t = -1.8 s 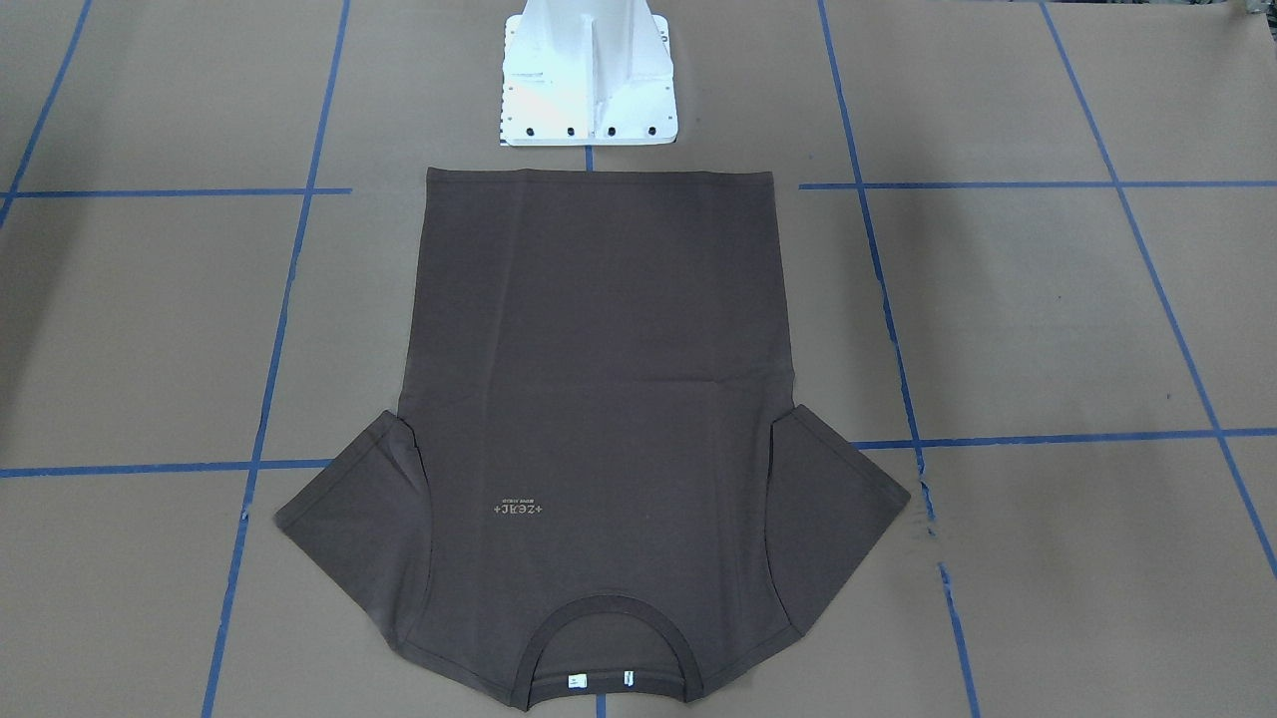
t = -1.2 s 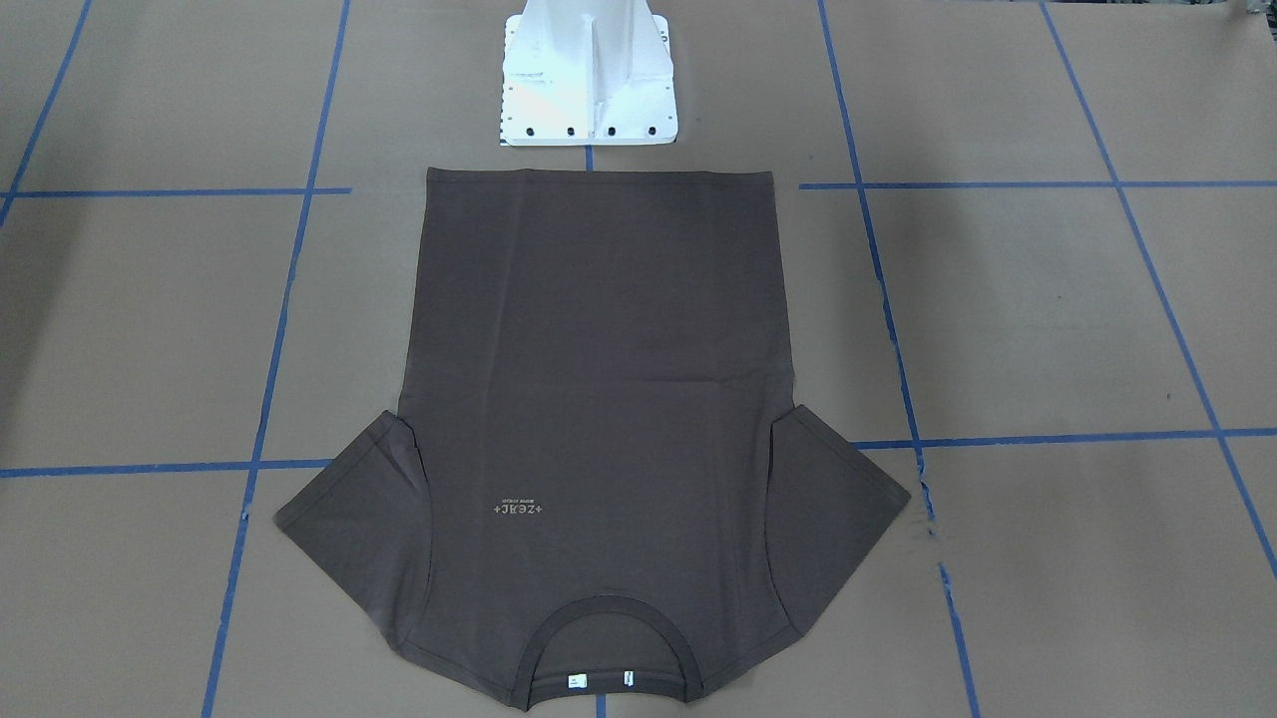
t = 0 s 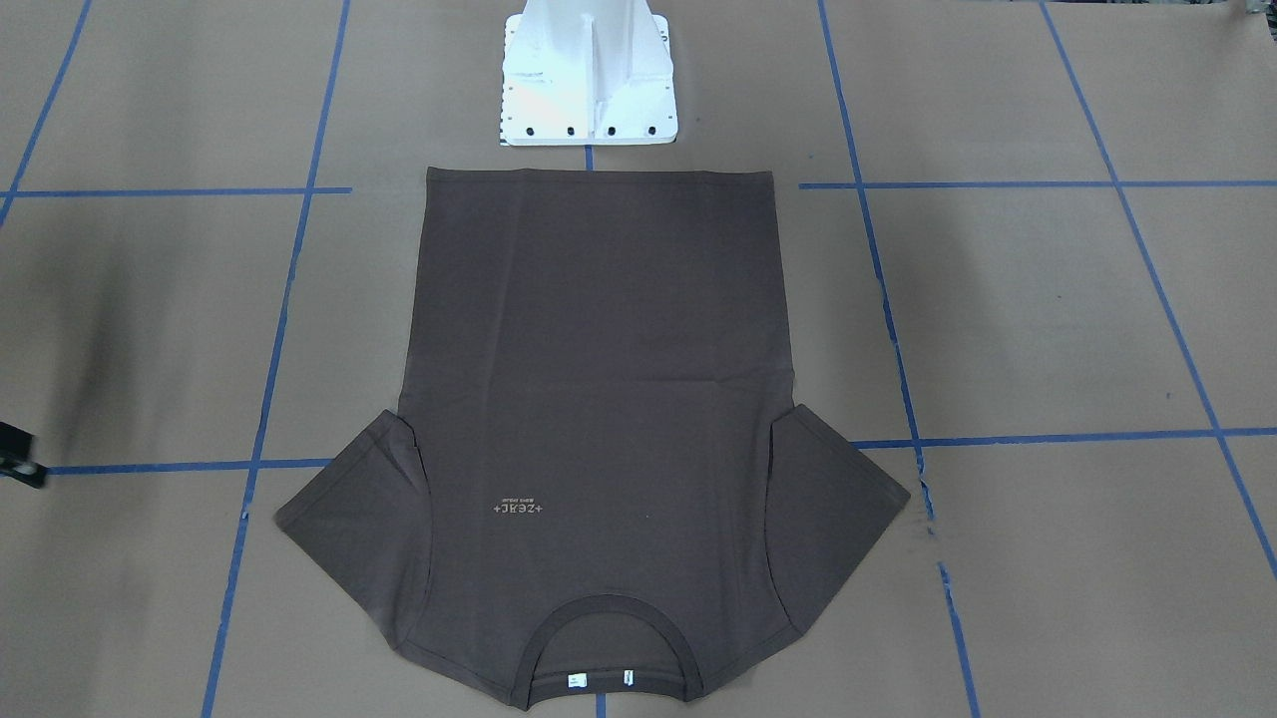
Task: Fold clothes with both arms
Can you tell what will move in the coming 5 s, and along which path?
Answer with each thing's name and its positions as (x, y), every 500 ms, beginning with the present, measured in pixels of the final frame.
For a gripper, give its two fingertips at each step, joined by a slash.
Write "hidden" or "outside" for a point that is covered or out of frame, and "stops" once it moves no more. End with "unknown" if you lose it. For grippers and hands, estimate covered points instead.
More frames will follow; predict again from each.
robot's left gripper: outside outside outside outside outside outside outside outside outside/(1200, 418) (1072, 474)/(992, 465) (959, 500)/(888, 503)
robot's right gripper: (175, 510)/(94, 531) (315, 524)/(237, 537) (334, 510)/(258, 521) (325, 510)/(271, 518) (316, 515)/(287, 519) (336, 521)/(335, 521) (457, 510)/(456, 510) (507, 505)/(505, 506) (520, 486)/(472, 495) (401, 434)/(317, 442) (314, 427)/(225, 440)

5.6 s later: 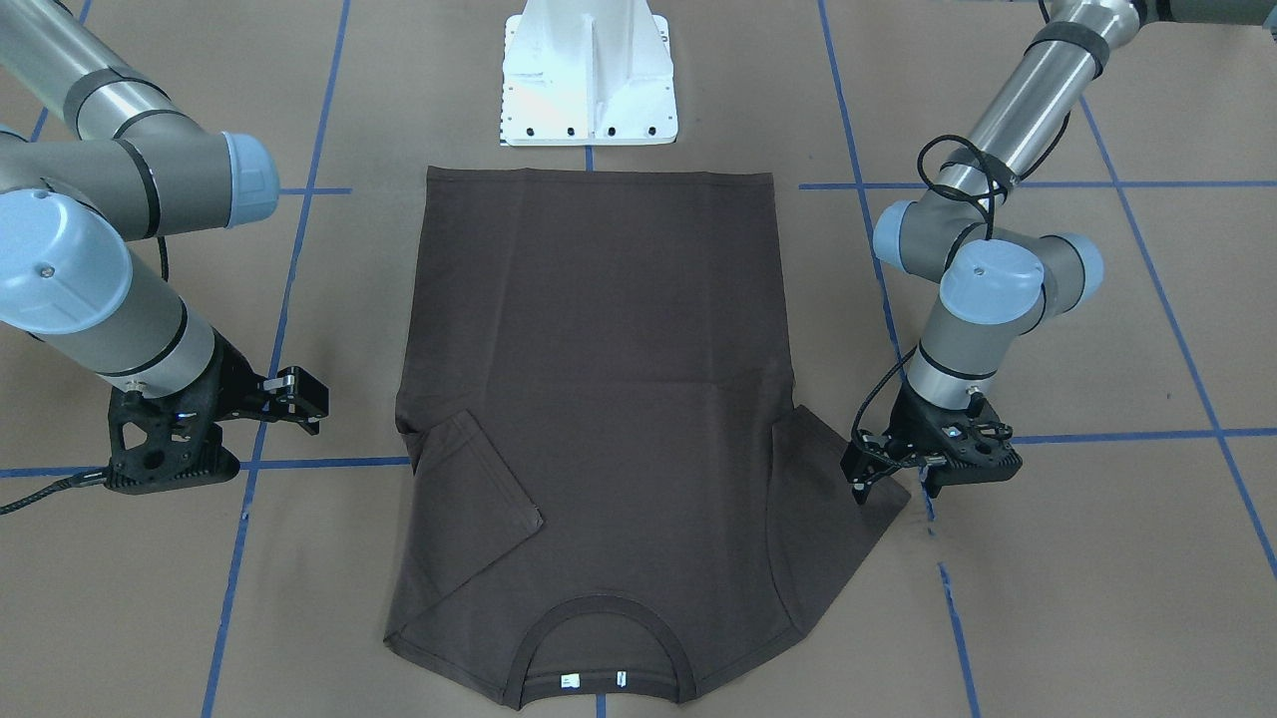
robot's left gripper: (925, 496)/(858, 501) (921, 498)/(865, 502) (919, 499)/(870, 503) (900, 505)/(884, 506) (873, 506)/(871, 507) (791, 510)/(788, 511) (720, 504)/(713, 506) (722, 472)/(665, 482) (796, 377)/(722, 379) (834, 338)/(759, 335) (836, 336)/(761, 333)
robot's right gripper: (315, 428)/(226, 441) (318, 428)/(229, 441) (318, 428)/(230, 441) (319, 428)/(230, 441) (319, 428)/(230, 441) (321, 427)/(233, 440) (321, 426)/(232, 439) (336, 423)/(251, 434) (377, 367)/(302, 373) (447, 237)/(384, 235) (463, 182)/(404, 178)

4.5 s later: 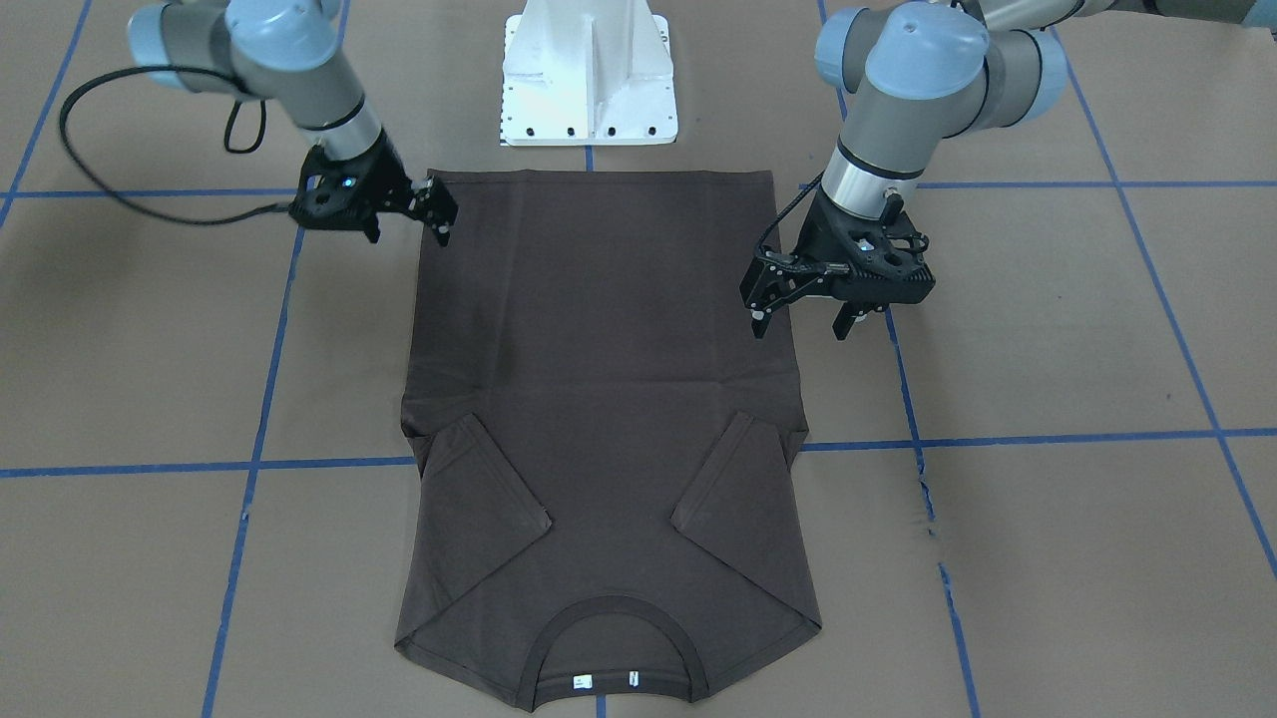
robot's left gripper: (833, 338)/(759, 335) (836, 336)/(761, 333) (836, 336)/(761, 333) (836, 336)/(762, 333) (837, 336)/(763, 333) (838, 336)/(764, 334) (837, 334)/(763, 333) (808, 232)/(750, 243) (777, 166)/(727, 183) (780, 171)/(735, 189) (789, 176)/(747, 194)
robot's right gripper: (446, 239)/(383, 237) (463, 183)/(404, 179) (466, 175)/(411, 171) (465, 178)/(412, 175) (459, 186)/(411, 182) (445, 188)/(429, 186) (440, 185)/(438, 185) (445, 176)/(443, 176) stops

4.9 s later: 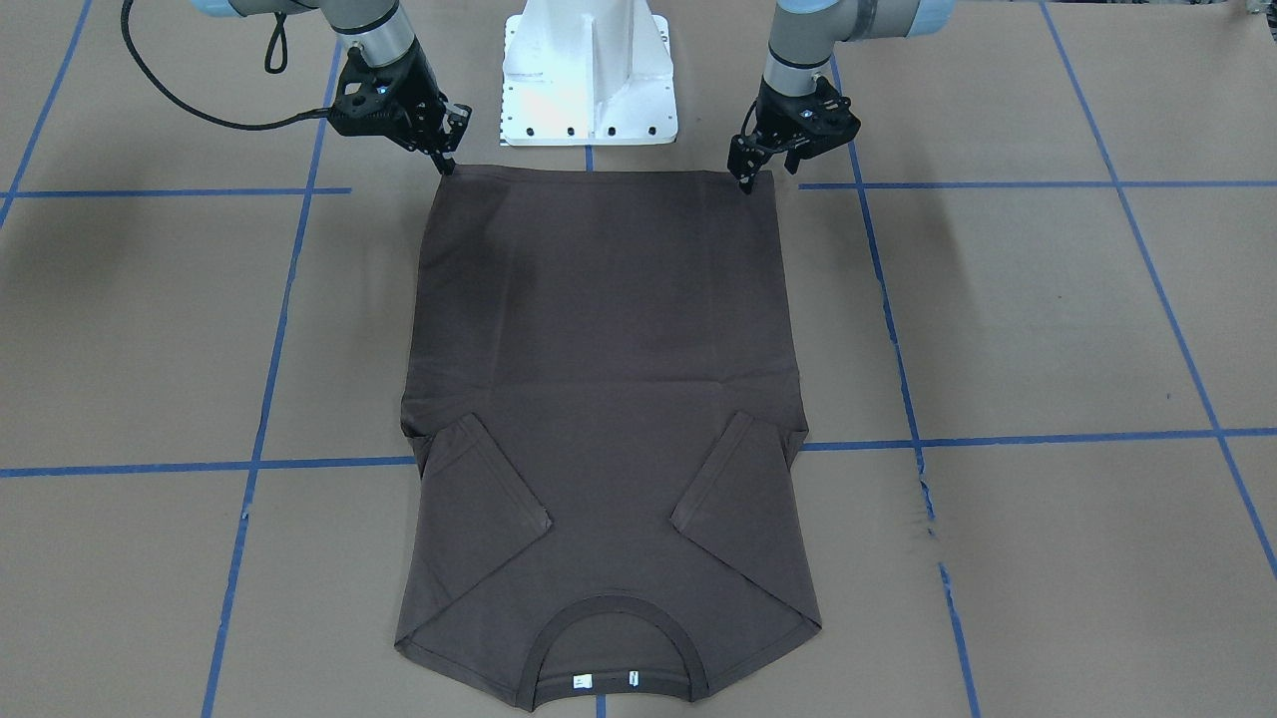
dark brown T-shirt: (605, 433) (607, 429) (609, 423) (613, 409) (605, 379) (591, 343) (591, 377) (593, 417) (593, 438) stops
robot's left gripper: (788, 175)/(745, 193) (782, 181)/(753, 193) (767, 186)/(762, 188) (763, 159)/(762, 160) (747, 115)/(745, 115) (730, 93)/(728, 93) (747, 163)/(746, 164) (783, 274)/(781, 275) (808, 390)/(807, 390) (828, 443)/(826, 443) (811, 467)/(809, 467)
robot's right gripper: (450, 172)/(449, 172) (447, 175)/(445, 175) (443, 178)/(442, 178) (433, 166)/(432, 166) (410, 93)/(408, 93) (393, 99)/(392, 99) (402, 205)/(400, 205) (381, 343)/(379, 343) (375, 440)/(373, 440) (356, 510)/(355, 510) (378, 540)/(376, 539)

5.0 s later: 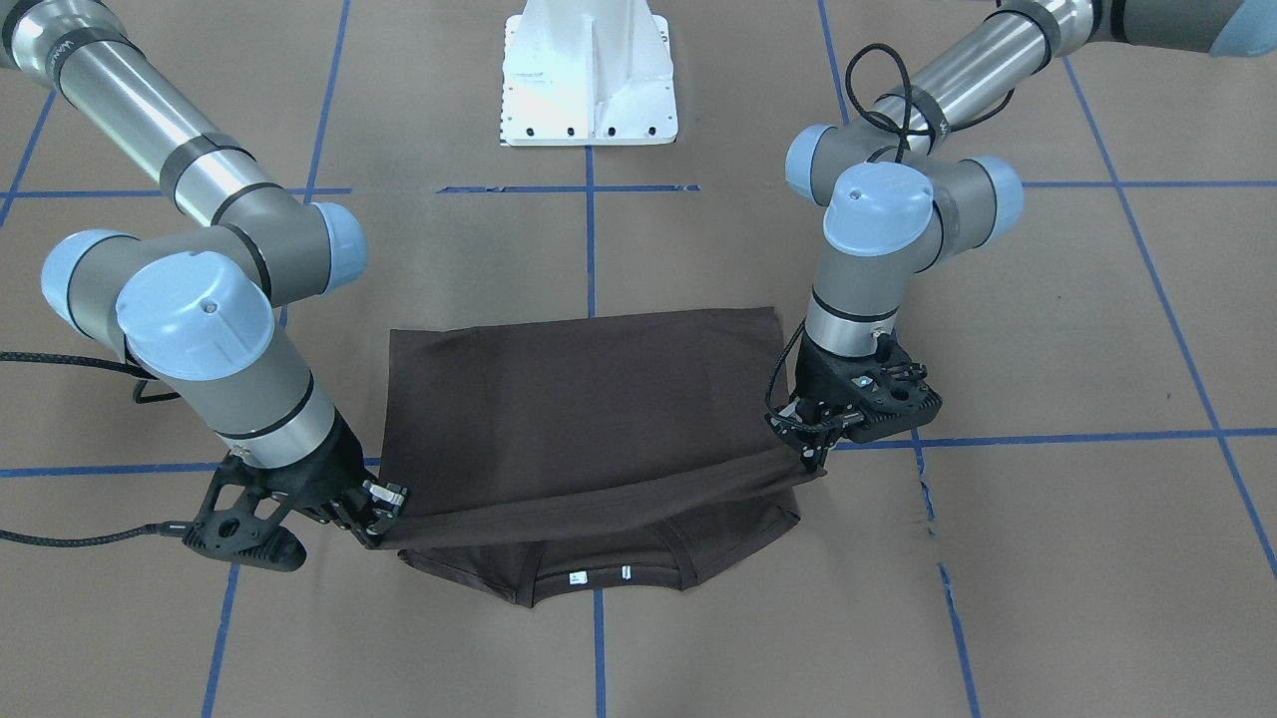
dark brown T-shirt: (591, 447) (592, 447) (593, 447) (593, 447) (593, 447) (593, 447) (592, 446) (529, 391) (500, 358) (474, 326) (453, 301)
robot's left gripper: (811, 467)/(809, 468) (811, 478)/(809, 478) (832, 485)/(782, 500) (836, 463)/(762, 482) (832, 450)/(756, 469) (830, 447)/(754, 465) (829, 446)/(753, 465) (823, 440)/(746, 458) (796, 410)/(721, 426) (755, 340)/(688, 357) (686, 252)/(637, 274)
robot's right gripper: (378, 541)/(376, 541) (380, 553)/(375, 552) (416, 541)/(362, 533) (423, 403)/(355, 401) (431, 342)/(369, 342) (425, 345)/(381, 344) (405, 345)/(403, 345) (373, 275)/(372, 275) (346, 143)/(344, 144) (396, 139)/(354, 146) (417, 180)/(354, 194)

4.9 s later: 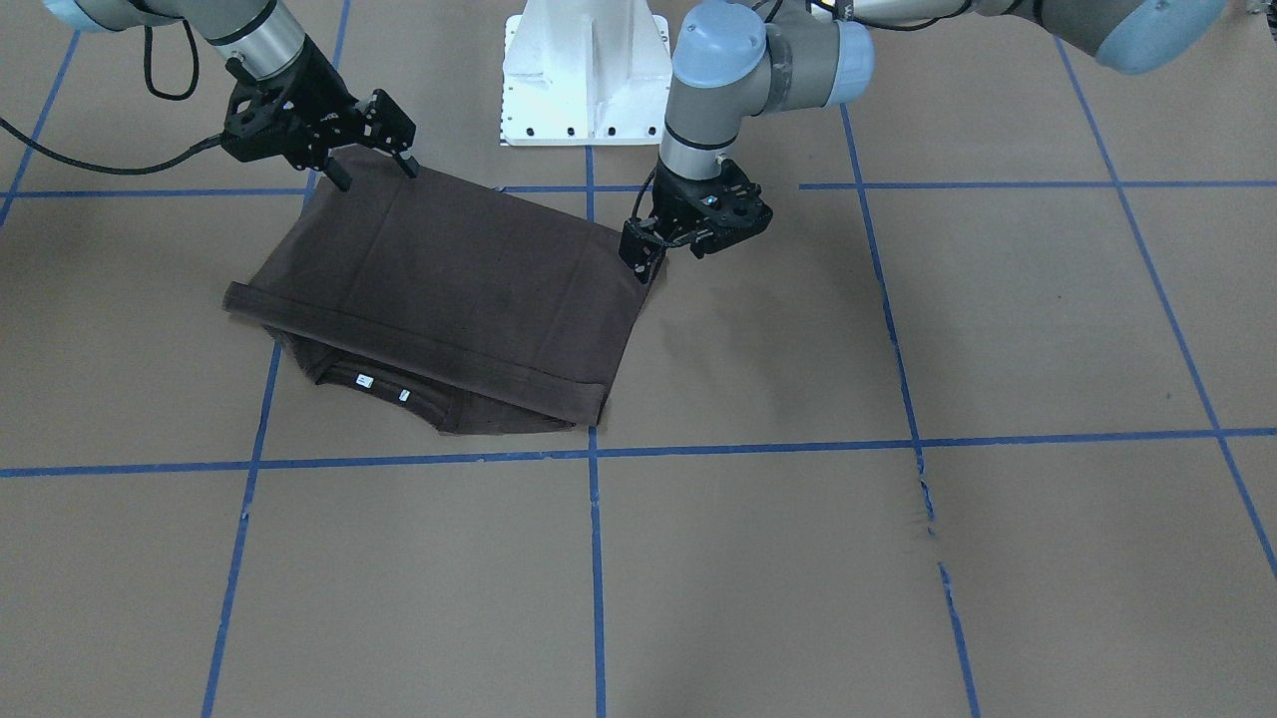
dark brown T-shirt: (453, 301) (453, 301) (453, 301) (454, 303) (455, 304) (487, 320) (551, 356) (560, 381) (569, 405) (575, 423) (575, 423)
robot's left gripper: (694, 259)/(642, 281) (678, 255)/(639, 276) (670, 256)/(642, 273) (657, 261)/(650, 266) (657, 268)/(656, 268) (707, 330)/(706, 330) (747, 443)/(746, 443) (730, 542)/(728, 542) (685, 578)/(682, 578) (715, 579)/(654, 593) (748, 514)/(670, 531)
robot's right gripper: (415, 176)/(353, 189) (419, 189)/(356, 203) (416, 192)/(353, 207) (414, 194)/(351, 208) (411, 196)/(347, 210) (407, 198)/(344, 212) (402, 208)/(339, 219) (401, 214)/(337, 225) (401, 216)/(337, 227) (397, 230)/(333, 238) (424, 258)/(354, 263)

